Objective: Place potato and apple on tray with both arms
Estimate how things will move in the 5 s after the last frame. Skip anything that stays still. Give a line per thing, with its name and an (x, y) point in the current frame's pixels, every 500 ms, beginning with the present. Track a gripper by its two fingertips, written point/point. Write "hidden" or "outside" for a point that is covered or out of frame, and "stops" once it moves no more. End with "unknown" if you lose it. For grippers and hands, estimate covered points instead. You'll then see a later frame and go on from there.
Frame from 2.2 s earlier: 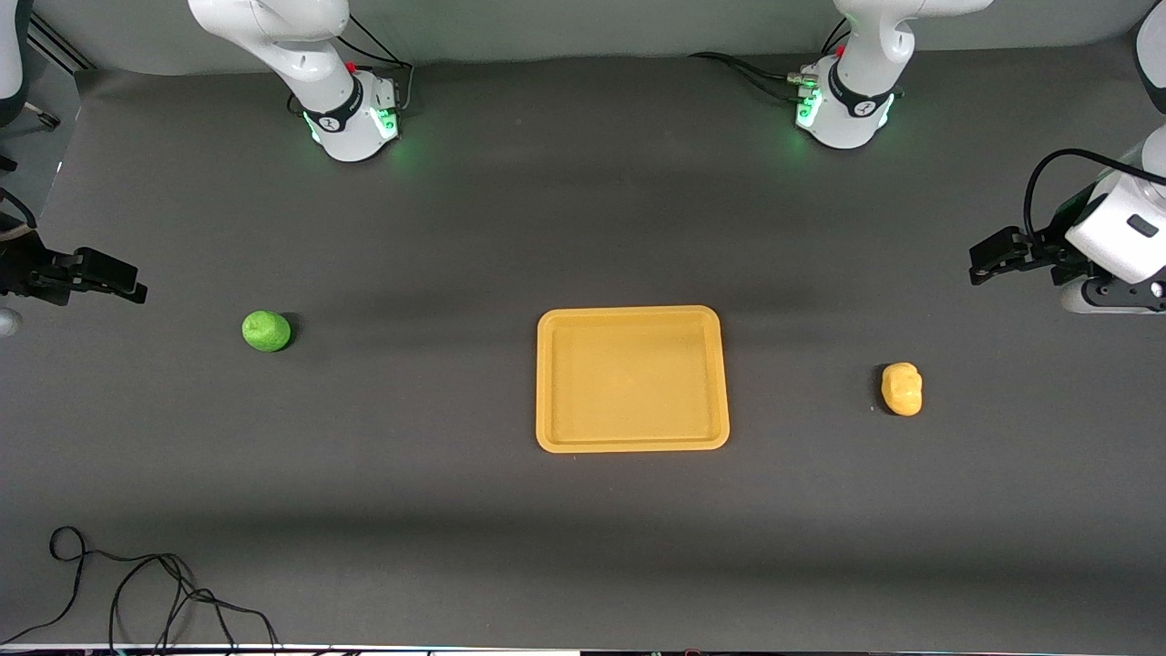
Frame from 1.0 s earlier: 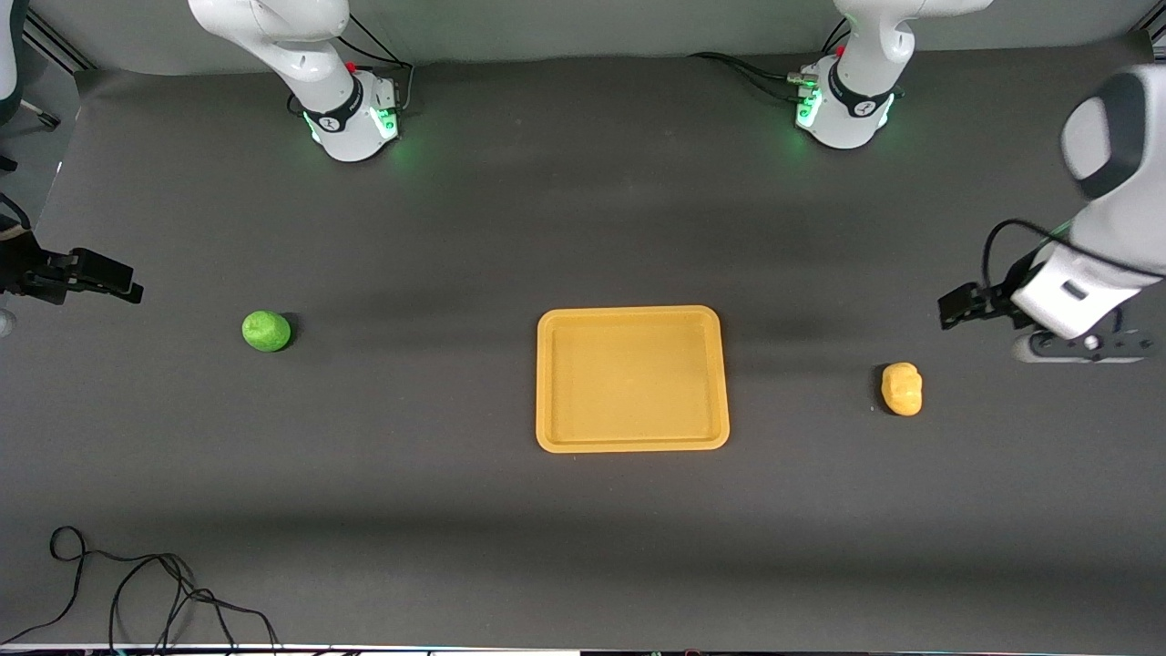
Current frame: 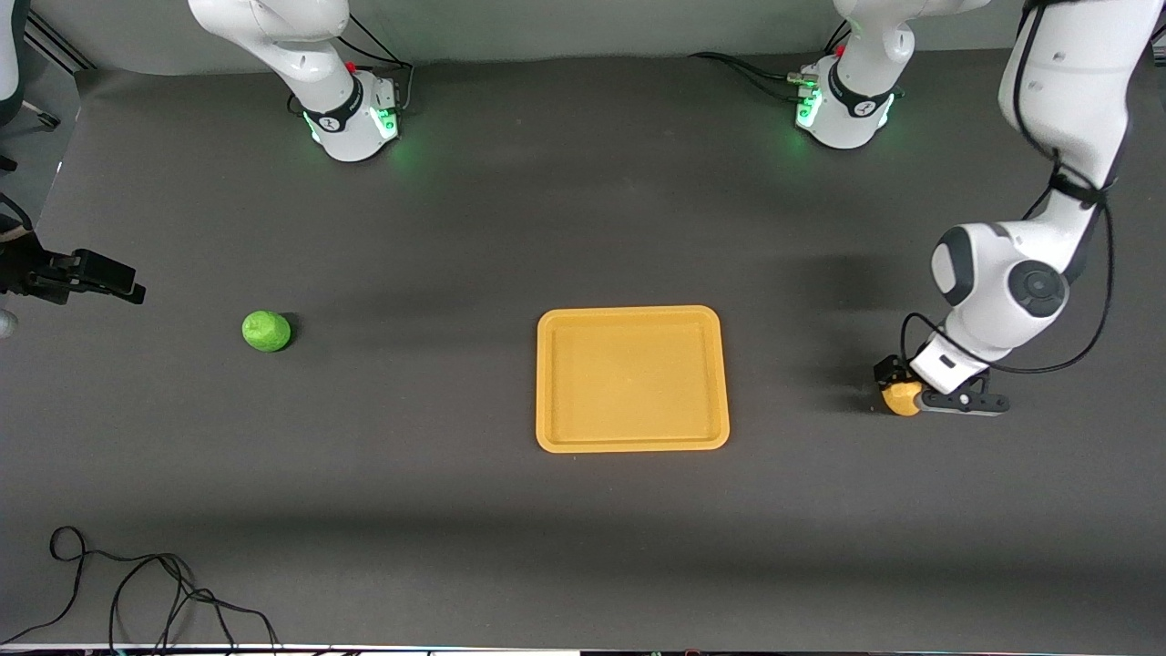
yellow potato: (902, 388) (849, 383) (796, 379) (744, 374) (690, 376) stops
green apple: (266, 330) (266, 330) (266, 330) (266, 330) (266, 330) (266, 330) (266, 330) (266, 330) (266, 330) (246, 334) (260, 359)
robot's left gripper: (883, 385)/(932, 388) (884, 395)/(915, 397) (850, 392)/(884, 392) (726, 370)/(760, 372) (659, 368)/(689, 369) (664, 377)/(697, 378) (662, 382)/(709, 384) (709, 390)/(766, 387) (901, 379)/(966, 375) (962, 341)/(1030, 336) (978, 339)/(1045, 328)
robot's right gripper: (70, 297)/(140, 297) (70, 297)/(140, 297) (70, 297)/(139, 297) (69, 297)/(138, 297) (24, 262)/(94, 262) (75, 258)/(136, 257) (161, 308)/(213, 306) (211, 334)/(259, 333) (244, 334)/(288, 333) (238, 337)/(274, 336) (206, 361)/(251, 357)

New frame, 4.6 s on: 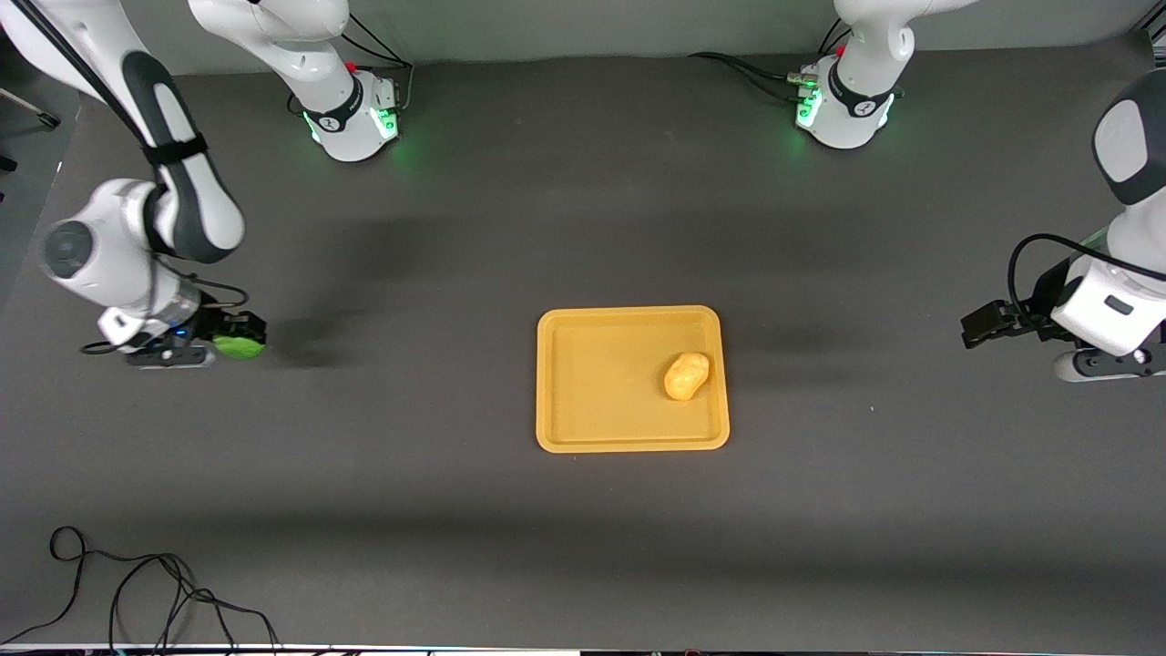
green apple: (239, 335) (267, 368) (471, 371) (612, 373) (624, 379) (614, 388) stops
robot's left gripper: (969, 341)/(1037, 334) (977, 338)/(1045, 326) (974, 334)/(1042, 320) (968, 332)/(1037, 322) (941, 329)/(1010, 323) (933, 328)/(1002, 323) (934, 329)/(1002, 324) (937, 330)/(1005, 325) (939, 331)/(1007, 325) stops
robot's right gripper: (223, 340)/(260, 339) (243, 371)/(291, 368) (480, 392)/(526, 391) (591, 372)/(634, 371) (603, 383)/(641, 382) (592, 392)/(631, 392) (586, 388)/(635, 389) (515, 332)/(578, 340) (274, 303)/(347, 309) (102, 286)/(172, 289) (87, 286)/(155, 287)

